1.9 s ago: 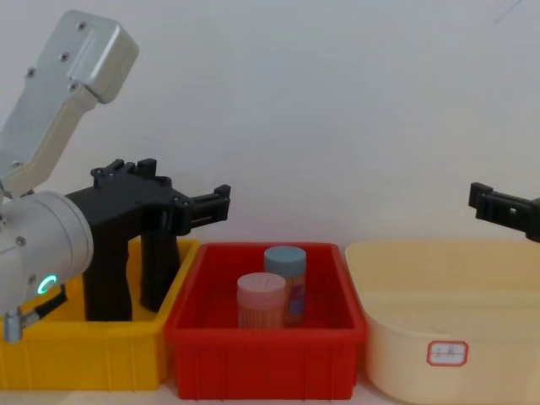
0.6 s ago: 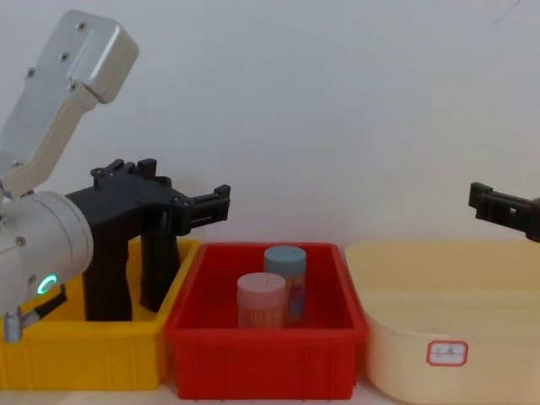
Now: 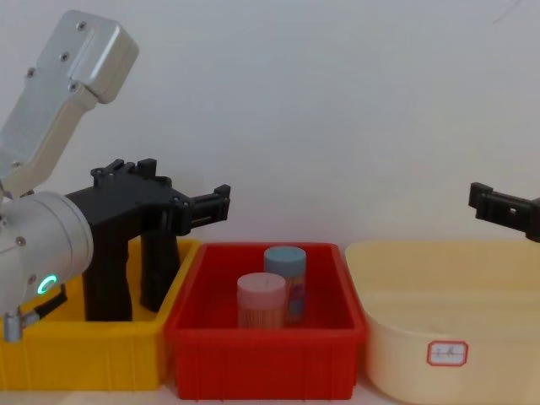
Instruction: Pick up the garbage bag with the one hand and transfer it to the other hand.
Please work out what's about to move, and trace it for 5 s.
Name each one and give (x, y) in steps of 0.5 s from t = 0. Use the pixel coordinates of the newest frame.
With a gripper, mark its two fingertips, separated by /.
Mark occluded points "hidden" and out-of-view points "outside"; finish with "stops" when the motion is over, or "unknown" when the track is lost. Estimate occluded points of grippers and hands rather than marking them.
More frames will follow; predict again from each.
black garbage bag roll: (105, 269) (105, 269) (105, 269) (105, 269) (105, 269) (105, 269) (105, 269) (103, 269) (100, 268) (106, 247) (133, 175)
robot's left gripper: (156, 167)/(225, 197) (156, 169)/(224, 200) (116, 199)/(177, 232) (77, 219)/(134, 249) (52, 226)/(108, 250) (59, 227)/(114, 249) (73, 223)/(127, 245) (78, 223)/(131, 246) (90, 227)/(123, 241) (99, 215)/(127, 228) (124, 139)/(153, 149)

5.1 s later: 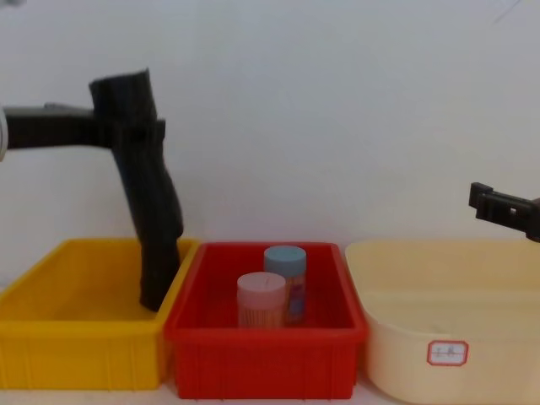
black garbage bag roll: (139, 159) (178, 113) (199, 92) (230, 97) (269, 108) (298, 116) (327, 124) (347, 129) (348, 132) (356, 132) (391, 132)
robot's left gripper: (130, 120)/(160, 129) (173, 65)/(202, 72) (194, 53)/(224, 58) (218, 57)/(248, 63) (272, 74)/(300, 81) (308, 87)/(338, 94) (330, 91)/(361, 98) (344, 90)/(376, 95) (350, 90)/(382, 95) (346, 89)/(392, 95) (332, 89)/(392, 97)
robot's right gripper: (472, 188)/outside (472, 188)/outside (468, 184)/outside (436, 169)/(505, 155) (374, 167)/(436, 153) (335, 168)/(393, 157) (315, 170)/(373, 162) (295, 179)/(351, 172) (293, 181)/(333, 176) (301, 177)/(328, 174) (322, 165)/(349, 163)

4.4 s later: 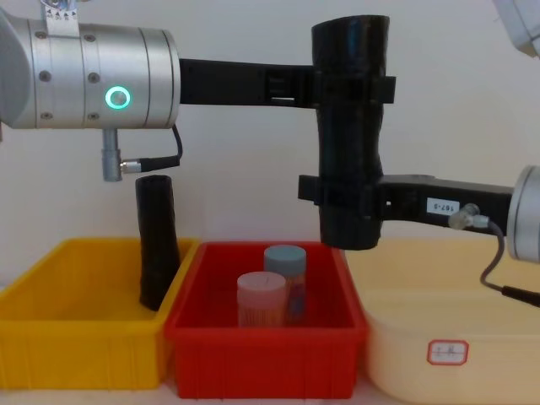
black garbage bag roll: (349, 132) (384, 132) (418, 132) (441, 193) (433, 296) (418, 314) stops
robot's left gripper: (349, 89)/(388, 95) (337, 89)/(397, 98) (295, 84)/(353, 90) (228, 77)/(286, 82) (163, 77)/(224, 84) (115, 77)/(179, 87) (99, 77)/(165, 88) (95, 78)/(161, 88) stops
robot's right gripper: (300, 179)/(327, 176) (316, 167)/(343, 165) (359, 161)/(386, 161) (405, 182)/(432, 181) (415, 194)/(463, 190) (413, 198)/(470, 192) (363, 215)/(416, 200) (309, 237)/(357, 217) (286, 247)/(332, 228) (260, 259)/(307, 240) (243, 267)/(290, 247)

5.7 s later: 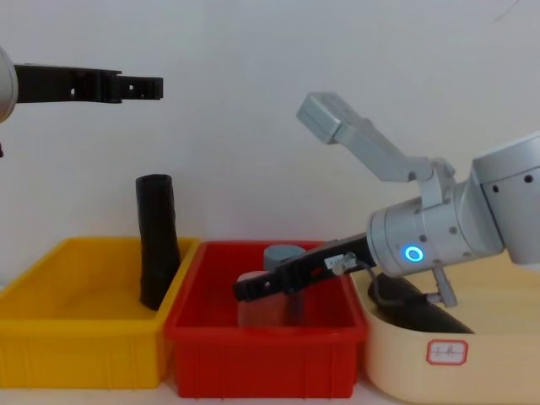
toothpick jar with pink lid: (262, 315) (261, 315) (258, 316) (266, 294) (273, 273) (320, 182) (399, 124) (461, 146) (496, 199) (517, 260) (538, 321)
robot's right gripper: (228, 288)/(275, 263) (220, 299)/(266, 273) (225, 298)/(256, 280) (225, 296)/(255, 279) (242, 249)/(273, 234) (290, 154)/(324, 144) (372, 90)/(410, 82) (450, 115)/(492, 106) (458, 156)/(504, 146) (451, 172)/(515, 158) (451, 177)/(515, 162)

